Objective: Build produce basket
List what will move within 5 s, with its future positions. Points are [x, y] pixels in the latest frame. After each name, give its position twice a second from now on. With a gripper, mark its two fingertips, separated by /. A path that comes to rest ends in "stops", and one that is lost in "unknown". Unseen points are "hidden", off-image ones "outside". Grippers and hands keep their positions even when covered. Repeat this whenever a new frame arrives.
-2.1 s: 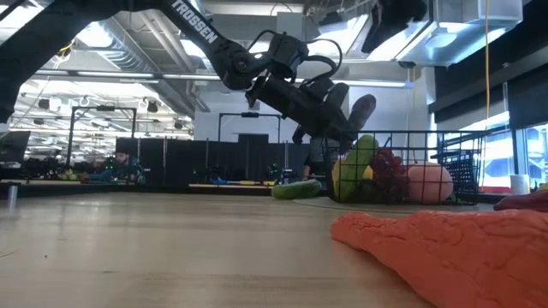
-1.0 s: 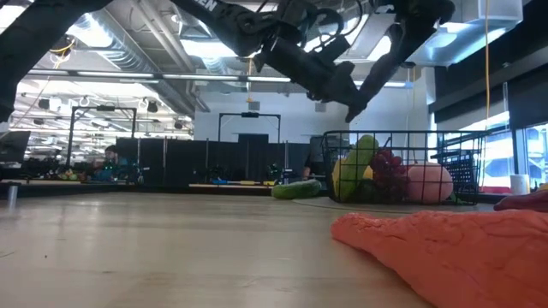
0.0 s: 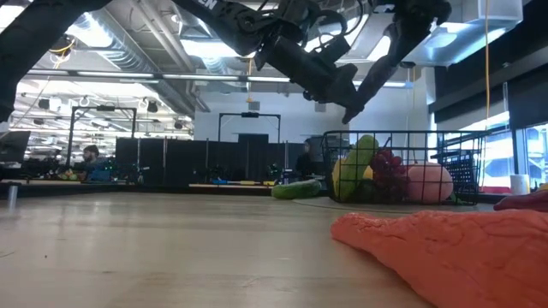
purple eggplant: [372, 86] [371, 87] [370, 88] [368, 95] [361, 122] [355, 140] [352, 155] [352, 166] stops
robot's left gripper: [360, 107]/[363, 107] [352, 105]/[358, 106] [345, 116]/[350, 118] [314, 124]/[318, 127] [296, 78]/[300, 79] [288, 58]/[293, 58] [287, 60]/[292, 60] [286, 61]/[290, 62] [271, 77]/[277, 77] [274, 113]/[280, 110] [278, 154]/[284, 150]
robot's right gripper: [391, 66]/[387, 68] [390, 66]/[387, 68] [391, 67]/[389, 69] [386, 75]/[384, 76] [381, 97]/[379, 99] [364, 128]/[362, 129] [361, 135]/[357, 136] [366, 120]/[362, 120] [376, 59]/[374, 66] [391, 18]/[391, 34] [406, 4]/[403, 26]

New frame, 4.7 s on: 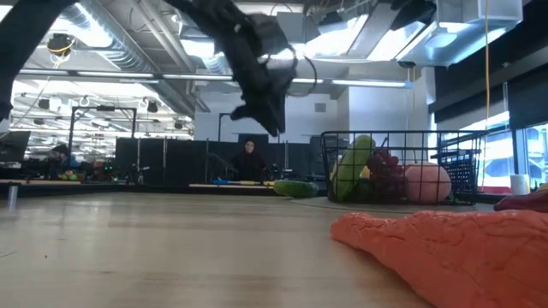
robot's left gripper: [279, 133]/[284, 130] [282, 150]/[288, 146] [292, 132]/[299, 126] [303, 95]/[310, 88] [304, 92]/[311, 85] [307, 89]/[313, 81] [328, 59]/[330, 47] [332, 53]/[334, 40] stops
robot's right gripper: [393, 11]/[392, 29] outside/[435, 24] outside outside outside outside outside outside outside outside outside

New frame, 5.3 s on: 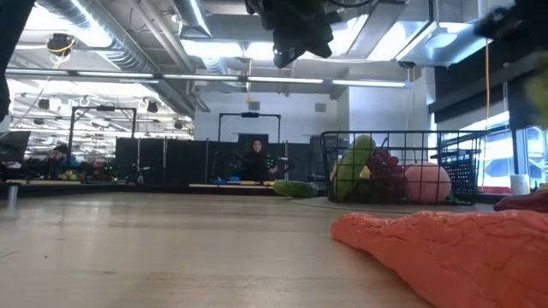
green grape bunch: [545, 94] [451, 50] [409, 64] [400, 109] [396, 145] [396, 154] [399, 159] [402, 163] stops
robot's left gripper: [332, 51]/[333, 38] [346, 41]/[347, 29] [357, 36]/[360, 26] [349, 48]/[352, 40] [345, 54]/[348, 47] [345, 54]/[348, 47] [345, 54]/[348, 47] [323, 80]/[329, 74] [283, 114]/[290, 109] [269, 145]/[276, 141] [275, 151]/[282, 147]
robot's right gripper: outside [437, 16]/[437, 16] [406, 40]/[406, 40] [396, 100]/[396, 100] [386, 130]/[386, 130] [382, 139]/[382, 139] [379, 136]/[378, 135] [375, 90]/[375, 91] [381, 37]/[380, 43] [380, 27]/[378, 34] [376, 32]/[376, 37]

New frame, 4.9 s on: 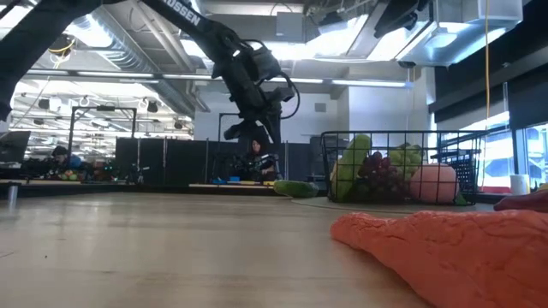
green cucumber: [295, 189] [295, 189] [295, 189] [295, 189] [295, 189] [296, 189] [296, 190] [296, 190] [296, 189] [295, 189] [289, 173]
robot's left gripper: [275, 151]/[281, 147] [275, 152]/[281, 149] [277, 152]/[287, 147] [277, 160]/[291, 154] [280, 183]/[294, 181] [279, 185]/[292, 186] [276, 188]/[289, 189] [278, 187]/[288, 189] [279, 188]/[287, 188] [281, 188]/[287, 189] [275, 172]/[280, 172]

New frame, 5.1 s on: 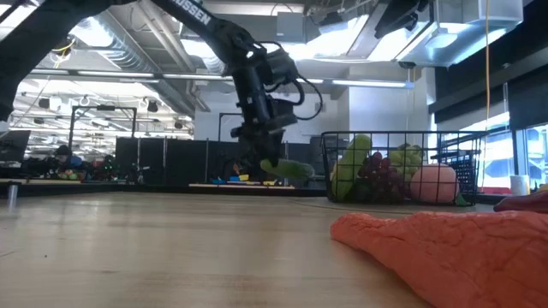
green cucumber: [288, 169] [268, 125] [304, 83] [333, 67] [339, 76] [339, 79] [340, 83] stops
robot's left gripper: [272, 167]/[277, 167] [253, 125]/[257, 125] [286, 84]/[289, 82] [314, 73]/[318, 71] [319, 84]/[323, 82] [317, 87]/[321, 85] [315, 90]/[317, 90] stops
robot's right gripper: [376, 32]/[376, 37] [376, 32]/[376, 37] [374, 30]/[373, 36] [371, 28]/[371, 33] [373, 35]/[372, 38] [368, 38]/[368, 42] [382, 61]/[374, 63] [376, 85]/[367, 84] [365, 79]/[356, 80] [363, 78]/[354, 79] [362, 88]/[353, 89]

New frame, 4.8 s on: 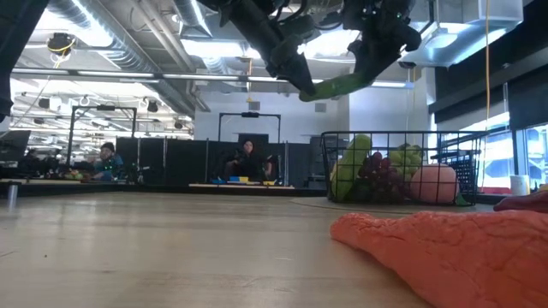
green cucumber: [337, 86] [337, 86] [337, 87] [342, 90] [348, 93] [365, 96] [396, 100] [406, 100] [431, 136] [436, 143] [441, 151]
robot's left gripper: [314, 92]/[315, 92] [314, 92]/[316, 91] [310, 93]/[313, 94] [308, 91]/[310, 93] [298, 93]/[300, 94] [281, 92]/[284, 92] [280, 88]/[284, 88] stops
robot's right gripper: [363, 84]/[354, 85] [360, 89]/[355, 89] [359, 89]/[353, 89] [357, 88]/[352, 89] [367, 92]/[362, 93] [390, 92]/[385, 94] [422, 90]/[417, 94] [433, 85]/[430, 89] [464, 116]/[459, 119] [470, 135]/[464, 137] [460, 136]/[451, 139]

